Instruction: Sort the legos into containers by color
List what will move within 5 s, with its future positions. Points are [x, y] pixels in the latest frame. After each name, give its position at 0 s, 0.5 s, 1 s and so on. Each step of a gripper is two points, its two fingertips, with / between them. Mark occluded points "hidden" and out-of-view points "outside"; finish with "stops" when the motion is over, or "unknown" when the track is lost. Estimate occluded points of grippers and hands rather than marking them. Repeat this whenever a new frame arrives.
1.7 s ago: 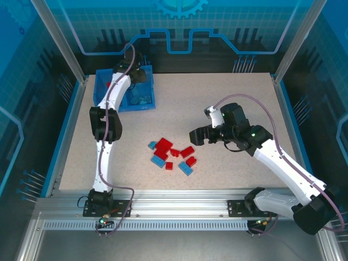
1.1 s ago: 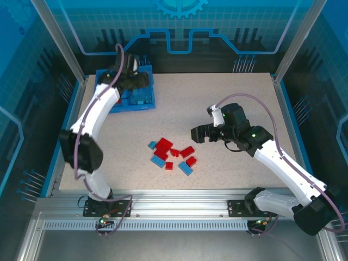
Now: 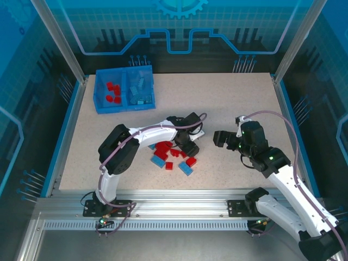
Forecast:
red rectangular lego brick: [187, 152] [176, 133] [165, 115] [154, 96] [137, 94] [120, 92] [109, 91] stops
robot's left gripper: [185, 146]/[193, 153] [187, 148]/[192, 154] [183, 139]/[188, 142] [150, 91]/[156, 91] [103, 79]/[108, 76] [103, 85]/[112, 81] [123, 84]/[132, 80] [176, 138]/[185, 139] [186, 161]/[199, 165] [189, 162]/[195, 165] [182, 141]/[188, 142]
robot's right gripper: [217, 134]/[236, 136] [217, 134]/[236, 136] [212, 138]/[230, 138] [206, 137]/[222, 135] [206, 137]/[222, 135] [208, 137]/[224, 135] [205, 136]/[222, 134] [209, 133]/[226, 135] [214, 134]/[231, 137] [215, 136]/[232, 139] [210, 138]/[225, 138]

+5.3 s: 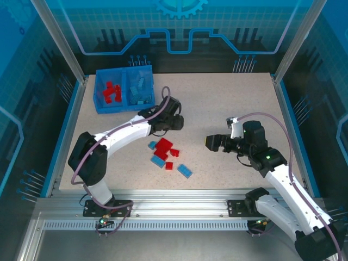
short red lego brick: hidden hidden [113, 89] hidden hidden hidden [110, 96] stops
blue rectangular lego brick: [185, 171] [185, 171] [185, 171] [185, 171] [185, 170] [185, 168] [185, 166] [174, 137] [155, 91] [145, 84] [135, 95]
robot's left gripper: [174, 122]/[180, 122] [132, 82]/[138, 80] [106, 85]/[112, 82] [105, 87]/[113, 82] [138, 93]/[152, 98] [149, 133]/[156, 153] [148, 145]/[153, 166] [138, 133]/[149, 152] [116, 115]/[136, 124] [110, 114]/[130, 119] [110, 116]/[131, 120]
robot's right gripper: [206, 138]/[220, 137] [206, 138]/[220, 137] [206, 138]/[220, 136] [204, 137]/[219, 136] [181, 162]/[194, 151] [182, 176]/[191, 166] [186, 173]/[190, 169] [175, 135]/[179, 132] [154, 90]/[158, 88] [144, 88]/[150, 85] [142, 79]/[149, 75]

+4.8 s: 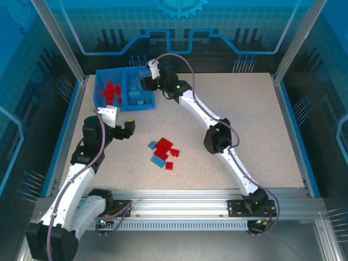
red rectangular lego brick: [166, 144] [166, 144] [166, 144] [166, 144] [166, 144] hidden hidden [111, 88] [111, 90] [115, 86] [116, 87]
robot's left gripper: [111, 115]/[131, 120] [114, 114]/[134, 114] [155, 135]/[171, 138] [158, 138]/[173, 144] [159, 141]/[171, 147] [161, 139]/[171, 143] [135, 98]/[146, 97] [105, 87]/[114, 80] [103, 87]/[114, 77] [127, 106]/[144, 114] [129, 138]/[141, 156]
robot's right gripper: [141, 81]/[149, 78] [161, 86]/[171, 79] [193, 124]/[209, 117] [196, 124]/[212, 118] [196, 126]/[213, 120] [194, 135]/[209, 129] [193, 134]/[207, 128] [195, 133]/[209, 127] [194, 133]/[209, 127] [168, 142]/[181, 132] [149, 148]/[159, 137]

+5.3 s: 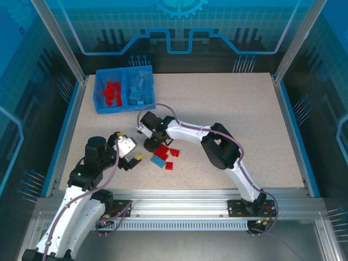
small red studded lego piece: [175, 153] [175, 153] [175, 153] [175, 153] [175, 153] [175, 153] [175, 153] [175, 153] [175, 152] [152, 119] [129, 85]
robot's left gripper: [126, 137]/[140, 154] [120, 131]/[136, 147] [120, 129]/[137, 144] [121, 128]/[138, 143] [125, 130]/[141, 145] [161, 130]/[174, 142] [173, 143]/[174, 161] [176, 144]/[176, 154] [174, 151]/[174, 156] [175, 141]/[176, 145] [128, 89]/[132, 90]
robot's right gripper: [149, 147]/[155, 141] [147, 128]/[151, 124] [140, 83]/[145, 80] [133, 82]/[146, 75] [145, 79]/[160, 69] [193, 129]/[208, 120] [207, 136]/[225, 129] [208, 136]/[225, 130] [208, 136]/[226, 130] [207, 139]/[224, 132] [202, 137]/[217, 130]

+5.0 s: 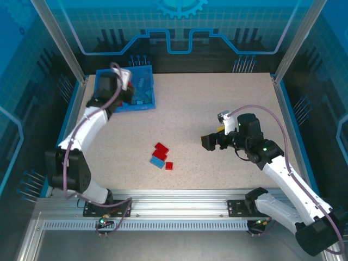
small red studded lego piece: [129, 85] [114, 94] hidden hidden [114, 92] stops
red rectangular lego brick: [162, 148] [162, 148] [162, 148] [165, 147] [170, 146] [180, 146] [183, 146] [182, 144] [175, 133] [147, 94] hidden
robot's left gripper: [127, 88]/[131, 89] [112, 91]/[116, 89] [108, 93]/[117, 87] [148, 121]/[161, 123] [157, 146]/[171, 156] [156, 143]/[168, 153] [174, 139]/[185, 151] [179, 143]/[183, 148] [177, 137]/[180, 141] [135, 91]/[141, 91] [105, 95]/[112, 91]
robot's right gripper: [202, 137]/[217, 130] [202, 136]/[218, 130] [202, 135]/[218, 129] [194, 132]/[209, 126] [195, 132]/[210, 127] [196, 133]/[211, 127] [197, 133]/[212, 127] stops

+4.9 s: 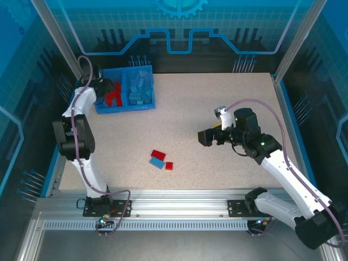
blue rectangular lego brick: [157, 163] [157, 163] [157, 163] [157, 163] [157, 163] [156, 153] [150, 128] [142, 92] [142, 84] [144, 84] [145, 84]
robot's left gripper: [105, 90]/[111, 87] [106, 94]/[114, 88] [125, 115]/[138, 124] [130, 134]/[141, 152] [130, 133]/[142, 151] [132, 139]/[143, 157] [129, 130]/[143, 145] [102, 117]/[122, 117] [103, 118]/[123, 118] [106, 120]/[126, 120] [149, 140]/[161, 154]
robot's right gripper: [198, 133]/[213, 127] [195, 138]/[210, 131] [164, 166]/[173, 154] [156, 165]/[162, 158] [159, 168]/[165, 161] [160, 165]/[163, 161] [153, 135]/[157, 132] [141, 94]/[144, 92] [135, 82]/[148, 75] [139, 77]/[154, 69] [175, 121]/[189, 108]

